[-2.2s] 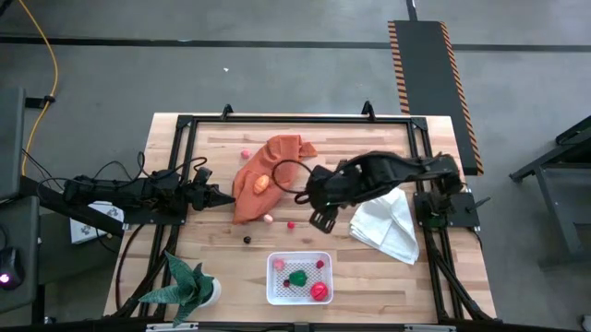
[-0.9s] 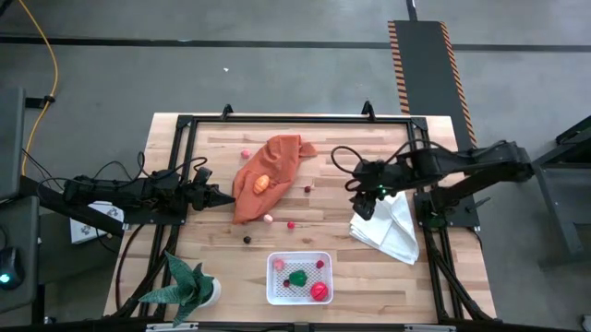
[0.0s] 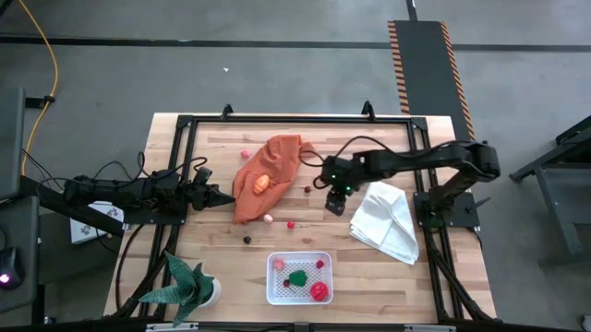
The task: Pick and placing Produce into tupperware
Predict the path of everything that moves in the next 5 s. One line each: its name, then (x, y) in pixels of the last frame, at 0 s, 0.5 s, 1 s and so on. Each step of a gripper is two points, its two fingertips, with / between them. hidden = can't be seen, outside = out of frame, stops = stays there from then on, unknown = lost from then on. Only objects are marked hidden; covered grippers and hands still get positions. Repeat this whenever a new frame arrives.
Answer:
robot's right gripper: (327, 201)/(331, 192) (322, 188)/(322, 178) (317, 186)/(314, 176) (314, 187)/(310, 178) (310, 189)/(305, 180) (309, 191)/(304, 182) (310, 193)/(305, 185) stops

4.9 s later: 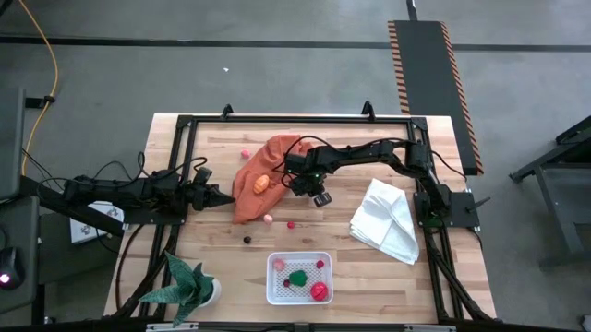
dark red berry: hidden hidden hidden hidden hidden hidden hidden (345, 165) (350, 191) (337, 225) (321, 249)
robot's right gripper: (309, 193)/(307, 189) (299, 183)/(297, 178) (299, 179)/(297, 174) (297, 171)/(296, 166) (301, 163)/(300, 158) (311, 156)/(310, 150) (328, 153)/(326, 146) (345, 169)/(343, 162) (349, 197)/(346, 191) (350, 222)/(345, 214) (343, 235)/(338, 228)

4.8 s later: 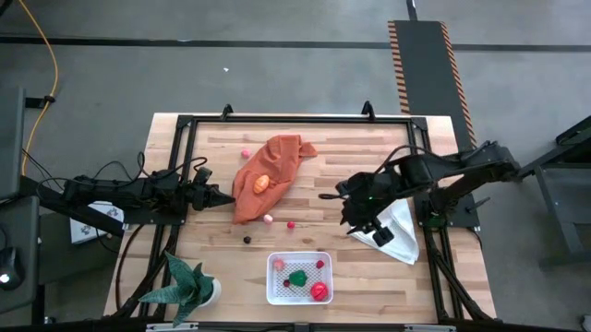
robot's right gripper: (347, 233)/(341, 225) (341, 237)/(335, 229) (337, 239)/(332, 231) (334, 239)/(330, 232) (332, 243)/(326, 233) (326, 247)/(321, 238) stops

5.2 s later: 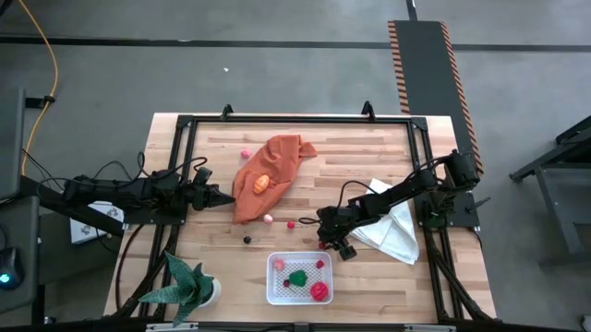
dark red berry: (322, 245) (322, 245) (321, 244) (319, 241) (317, 238) (317, 234) (318, 228) (322, 228) (325, 238) hidden hidden
robot's right gripper: (324, 249)/(320, 242) (324, 249)/(320, 242) (323, 248)/(321, 243) (323, 247)/(320, 243) (318, 242)/(316, 238) (317, 236)/(315, 232) (319, 231)/(317, 227) (323, 229)/(321, 225) (330, 241)/(327, 236) (324, 258)/(321, 253) (312, 267)/(309, 261)

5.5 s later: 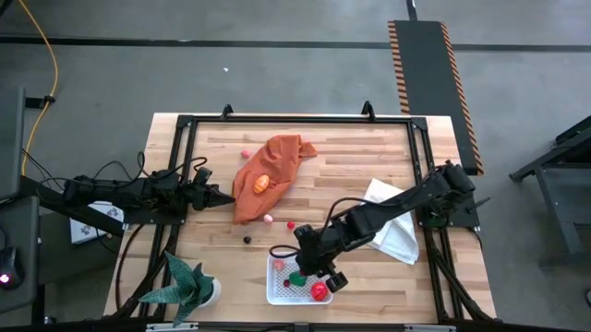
robot's right gripper: (306, 275)/(303, 270) (308, 277)/(305, 272) (310, 278)/(308, 273) (314, 278)/(311, 273) (314, 277)/(311, 272) (314, 280)/(310, 272) (306, 274)/(302, 266) (303, 232)/(301, 228) (321, 190)/(321, 190) (332, 194)/(332, 194) (338, 203)/(338, 203)

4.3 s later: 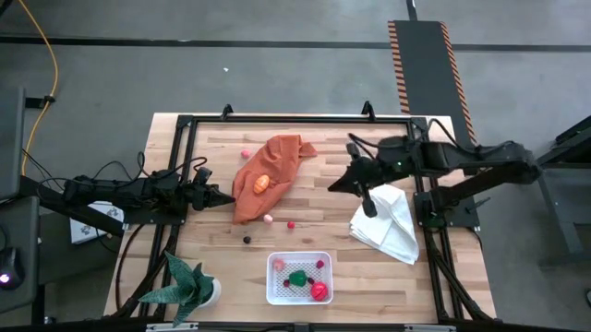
robot's right gripper: (327, 189)/(327, 189) (336, 201)/(336, 201) (343, 203)/(343, 203) (349, 201)/(349, 201) (350, 193)/(350, 193) (352, 188)/(352, 188) (352, 189)/(352, 189) (351, 192)/(351, 192) (352, 195)/(352, 195) (354, 189)/(354, 189) (360, 193)/(360, 193)

